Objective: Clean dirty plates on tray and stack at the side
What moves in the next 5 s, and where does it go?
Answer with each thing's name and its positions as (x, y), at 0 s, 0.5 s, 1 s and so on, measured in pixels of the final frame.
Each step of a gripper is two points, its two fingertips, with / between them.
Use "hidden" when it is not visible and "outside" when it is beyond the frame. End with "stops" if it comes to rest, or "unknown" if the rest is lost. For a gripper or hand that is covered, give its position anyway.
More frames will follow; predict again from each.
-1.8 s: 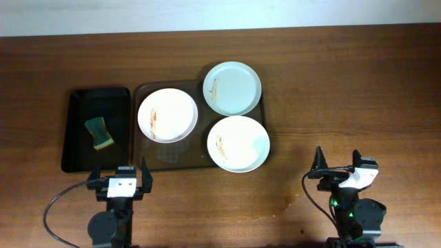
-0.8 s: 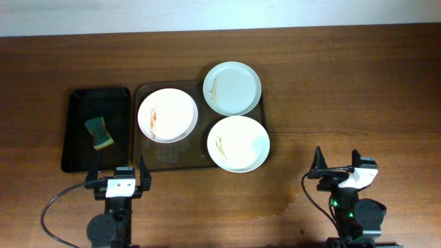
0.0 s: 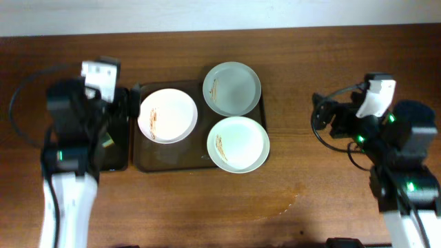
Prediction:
green and yellow sponge: (99, 133) (99, 133) (99, 133) (99, 133) (110, 123) (139, 114) (166, 122) (165, 110) (138, 104) (111, 98) (104, 105)
pale pink plate: (167, 116) (167, 116) (167, 116) (167, 116) (167, 116) (168, 116) (168, 116) (168, 116) (174, 112) (179, 108) (186, 90)
robot's left gripper: (95, 77)/(136, 84) (106, 81)/(141, 79) (78, 115)/(108, 100) (96, 132)/(107, 127) (97, 136)/(108, 132) (159, 98)/(159, 98) (163, 110)/(163, 110) (159, 109)/(159, 109) (144, 114)/(144, 114) (108, 88)/(108, 88) (104, 103)/(104, 103)
robot's right gripper: (313, 96)/(349, 94) (201, 98)/(220, 96) (194, 114)/(199, 114) (197, 115)/(197, 115) (197, 115)/(197, 115) (198, 116)/(198, 116) (197, 115)/(198, 115) (197, 115)/(197, 115) (196, 115)/(196, 115) (206, 94)/(207, 93) (203, 81)/(203, 81)

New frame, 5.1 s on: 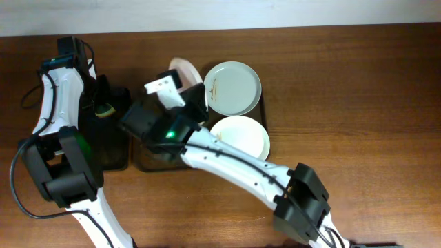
green and yellow sponge: (104, 107) (132, 95) (143, 93) (145, 92) (150, 101) (159, 115) (167, 129) (179, 122) (172, 121) (173, 118) (173, 125)
pale pink plate: (188, 85) (327, 93) (325, 106) stops
white plate: (238, 144) (238, 144) (238, 144) (211, 140) (194, 134) (189, 130) (185, 126) (182, 123) (179, 126) (178, 126) (177, 130)
robot's left gripper: (104, 102)/(104, 102) (134, 90)/(134, 90) (147, 87)/(147, 87) (147, 87)/(147, 87) (147, 87)/(147, 87) (154, 95)/(154, 95) (181, 119)/(181, 119) (169, 105)/(169, 105) (162, 113)/(162, 113) (190, 124)/(190, 124) (153, 133)/(153, 133)
robot's right gripper: (203, 86)/(203, 86) (362, 98)/(362, 98) (282, 115)/(295, 119) (259, 149)/(259, 149) (200, 134)/(210, 136) (209, 127)/(209, 127) (212, 126)/(212, 126) (211, 125)/(211, 125) (209, 126)/(209, 126) (207, 128)/(208, 128) (205, 129)/(205, 129)

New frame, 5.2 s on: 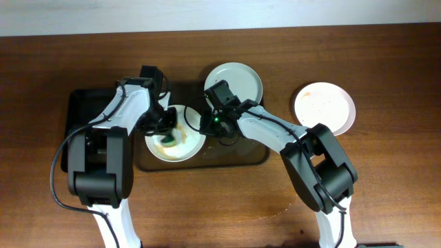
green and yellow sponge: (170, 134) (144, 92) (137, 86) (135, 90) (134, 91) (137, 91) (138, 91) (138, 91) (144, 91) (160, 94) (172, 104)
white plate: (176, 133) (185, 132) (195, 117) (205, 98) (315, 106) (324, 107) stops
pale blue plate: (234, 90) (234, 90) (234, 90) (234, 90) (234, 90) (234, 90) (208, 109) (197, 116) stops
robot's left gripper: (176, 133)/(176, 133) (143, 79)/(143, 79) (135, 85)/(135, 85) (135, 86)/(135, 86) (133, 87)/(133, 87) (137, 87)/(137, 87) (138, 87)/(138, 87) (138, 87)/(138, 87) (141, 87)/(141, 87) (160, 88)/(160, 88) (172, 105)/(172, 105)
robot's right gripper: (205, 129)/(206, 129) (210, 132)/(210, 132) (219, 100)/(219, 100) (228, 101)/(228, 101) (369, 109)/(369, 109) (255, 83)/(271, 89) (235, 121)/(239, 123) (214, 101)/(228, 99) (222, 121)/(222, 121) (218, 109)/(219, 110) (224, 118)/(224, 118)

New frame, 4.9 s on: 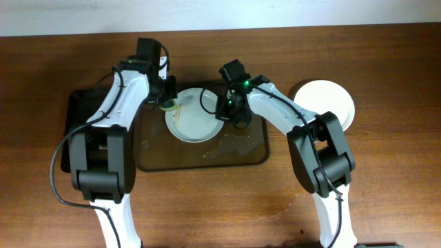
green and yellow sponge: (168, 101) (186, 116) (175, 109) (184, 95) (176, 109) (188, 115) (176, 114) (180, 106) (169, 93) (150, 81) (150, 82)
pale blue plate: (195, 115) (195, 115) (193, 112) (194, 113) (197, 119) (195, 112) (192, 110) (194, 109) hidden hidden (235, 96)
robot's left gripper: (169, 96)/(169, 96) (193, 113)/(193, 113) (181, 100)/(181, 100) (176, 88)/(176, 88) (183, 106)/(183, 106) (183, 109)/(183, 109) (175, 101)/(175, 101) (192, 103)/(192, 103) (151, 74)/(151, 74) stops
robot's right gripper: (224, 118)/(224, 118) (224, 117)/(224, 117) (222, 116)/(222, 116) (222, 115)/(222, 115) (223, 113)/(223, 113) (223, 113)/(223, 113) (222, 112)/(222, 112) (223, 113)/(223, 113) (218, 113)/(218, 113) (230, 100)/(230, 100) (224, 100)/(225, 100)

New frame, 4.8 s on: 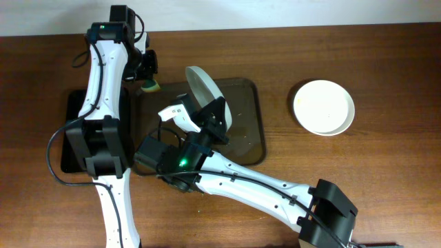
green and yellow sponge: (150, 81) (150, 82) (92, 101) (101, 125) stops
pale blue plate: (209, 99) (274, 91) (324, 107) stops
robot's left gripper: (152, 77)/(152, 77) (152, 78)/(152, 78) (95, 98)/(95, 98) (82, 126)/(110, 119) (99, 54)/(140, 51) (100, 54)/(141, 52) (100, 54)/(141, 51) (100, 54)/(141, 51) (100, 54)/(141, 52) (81, 85)/(127, 80) (86, 147)/(127, 139)
robot's right gripper: (223, 99)/(223, 99) (295, 87)/(295, 87) (340, 113)/(354, 124) (344, 76)/(371, 97) (373, 111)/(417, 129) (344, 150)/(393, 138) (311, 141)/(351, 128) (305, 152)/(340, 146) stops

